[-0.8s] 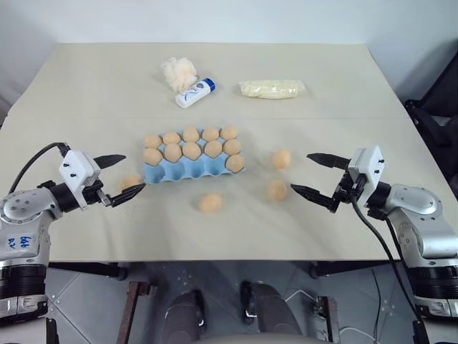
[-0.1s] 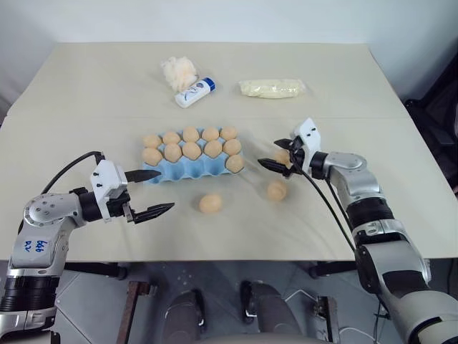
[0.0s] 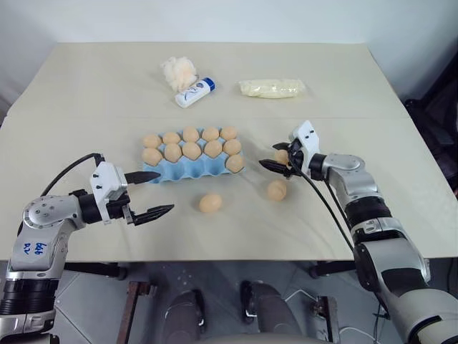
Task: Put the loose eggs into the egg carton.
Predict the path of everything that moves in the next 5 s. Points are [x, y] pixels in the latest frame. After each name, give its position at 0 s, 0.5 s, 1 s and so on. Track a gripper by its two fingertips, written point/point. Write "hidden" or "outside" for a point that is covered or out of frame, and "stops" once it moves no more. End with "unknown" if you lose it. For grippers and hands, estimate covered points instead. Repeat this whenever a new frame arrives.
brown egg: [283, 158] [236, 150] [211, 154] [212, 166] [209, 166] [206, 166] hidden [214, 166] stops
brown egg: [277, 191] [273, 190] [274, 190] [274, 190] [271, 189] [251, 179] [197, 163] [193, 167] stops
brown egg: [127, 185] [122, 186] [121, 186] [125, 185] hidden [110, 188] [112, 187] stops
left gripper: [161, 175]/[175, 206] [147, 171]/[165, 199] [142, 168]/[162, 194] [156, 168]/[174, 195] [165, 174]/[180, 201] [149, 180]/[167, 205] [131, 182]/[153, 205] [136, 179]/[157, 202] [143, 180]/[162, 203] [142, 183]/[160, 206] [139, 194]/[157, 220]
right gripper: [272, 146]/[258, 161] [223, 139]/[214, 154] [213, 129]/[204, 149] [266, 144]/[253, 171] [278, 172]/[267, 197] [245, 167]/[238, 189] [190, 152]/[184, 173] [205, 139]/[197, 170] [294, 165]/[278, 193] [256, 173]/[247, 204] [210, 192]/[208, 222]

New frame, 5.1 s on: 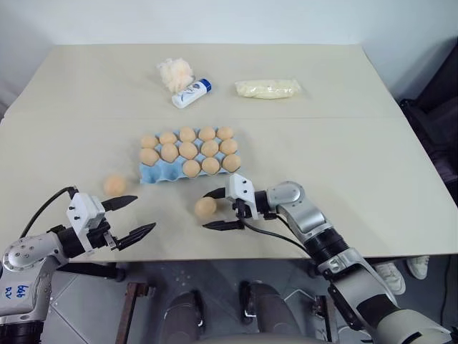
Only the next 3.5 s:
brown egg: [205, 207] [180, 178] [165, 171] [168, 170] [172, 168] stops
brown egg: [114, 186] [107, 190] [109, 189] [111, 188] [119, 184] [131, 179] [144, 174] [150, 172]
left gripper: [138, 197]/[156, 223] [132, 209]/[150, 235] [117, 207]/[141, 228] [75, 197]/[109, 207] [96, 175]/[126, 184] [114, 166]/[140, 178] [132, 158]/[155, 172] [130, 156]/[151, 171]
right gripper: [203, 197]/[202, 226] [176, 168]/[171, 188] [175, 150]/[166, 177] [222, 159]/[220, 196] [228, 182]/[230, 220] [229, 181]/[229, 219] stops

